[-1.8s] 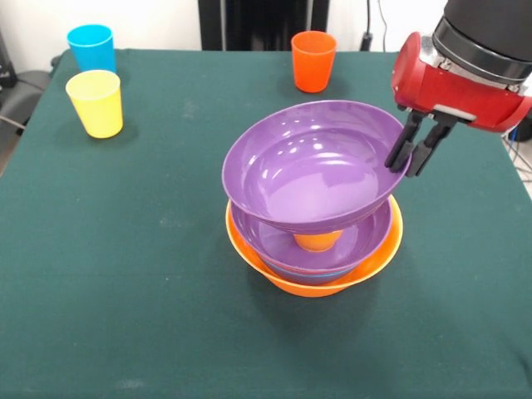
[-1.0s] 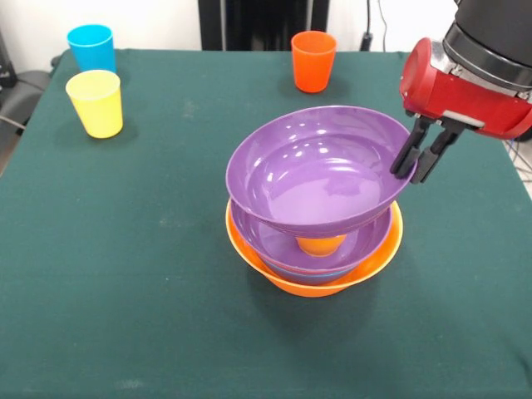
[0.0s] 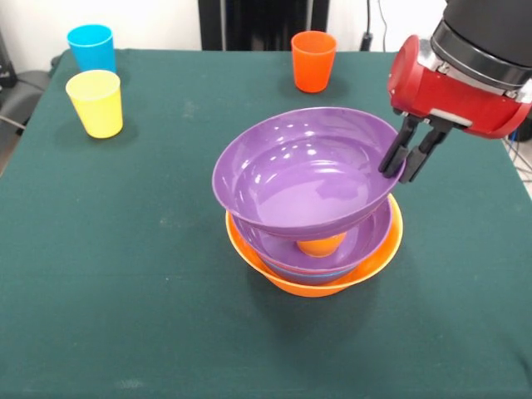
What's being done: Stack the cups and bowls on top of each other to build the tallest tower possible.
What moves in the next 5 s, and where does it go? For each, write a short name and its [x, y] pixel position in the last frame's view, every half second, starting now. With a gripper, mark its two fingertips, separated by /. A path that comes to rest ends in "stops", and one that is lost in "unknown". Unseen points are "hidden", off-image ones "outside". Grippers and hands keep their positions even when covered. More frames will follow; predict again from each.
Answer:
purple bowl: [308, 173] [299, 176] [282, 180] [263, 170] [256, 160] [252, 160] [246, 158] [267, 154] [283, 149] stops
gripper: [400, 179]/[400, 179] [390, 181]/[390, 181] [373, 191]/[373, 191] [354, 181]/[354, 181] [346, 176]/[346, 176] [336, 180]/[336, 180] [331, 181]/[331, 181] [351, 178]/[351, 178] [367, 169]/[367, 169] stops

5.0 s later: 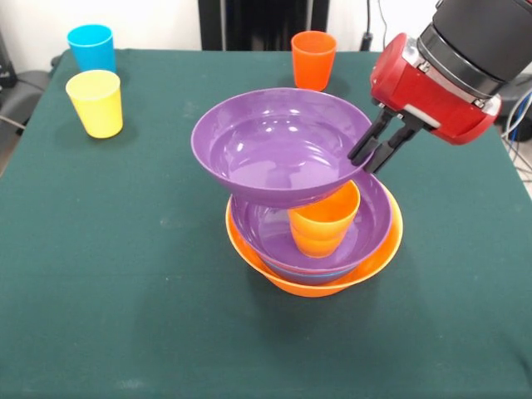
purple bowl: [283, 146] [288, 152] [312, 160] [341, 164] [347, 165] [346, 161] [343, 153] [336, 147] [328, 148] [317, 154] [304, 164]
gripper: [366, 168]/[366, 168] [372, 174]/[372, 174] [396, 183]/[396, 183] [426, 189]/[426, 189] [431, 189]/[431, 189] [431, 183]/[431, 183] [430, 176]/[430, 176] [424, 168]/[424, 168] [415, 168]/[415, 168] [408, 174]/[408, 174] [391, 184]/[391, 184]

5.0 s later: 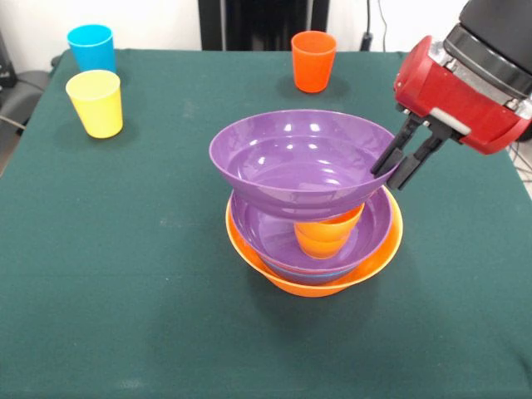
purple bowl: [304, 164] [291, 155] [290, 158] [292, 158] [292, 158] [292, 158] [294, 157] [297, 155] [297, 152] [283, 144] [281, 143]
gripper: [389, 184]/[389, 184] [371, 180]/[371, 180] [373, 182]/[373, 182] [375, 182]/[375, 182] [375, 182]/[375, 182] [375, 182]/[375, 182] [376, 180]/[376, 180] [379, 176]/[379, 176] [380, 173]/[380, 173] [365, 164]/[365, 164] [361, 164]/[361, 164]

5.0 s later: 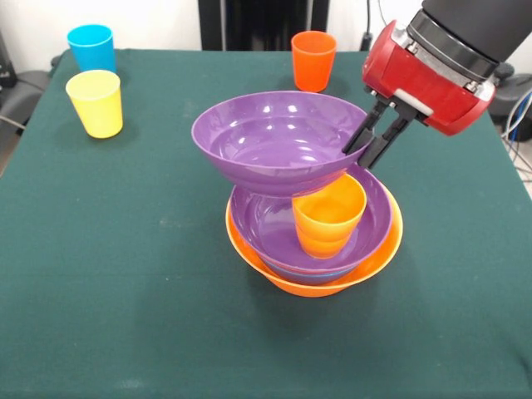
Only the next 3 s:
purple bowl: [281, 143] [285, 145] [292, 147] [299, 147] [305, 147] [304, 143] [296, 136]
gripper: [361, 163]/[361, 163] [365, 165]/[365, 165] [370, 168]/[370, 168] [374, 168]/[374, 168] [383, 167]/[383, 167] [382, 164]/[382, 164] [369, 157]/[369, 157]

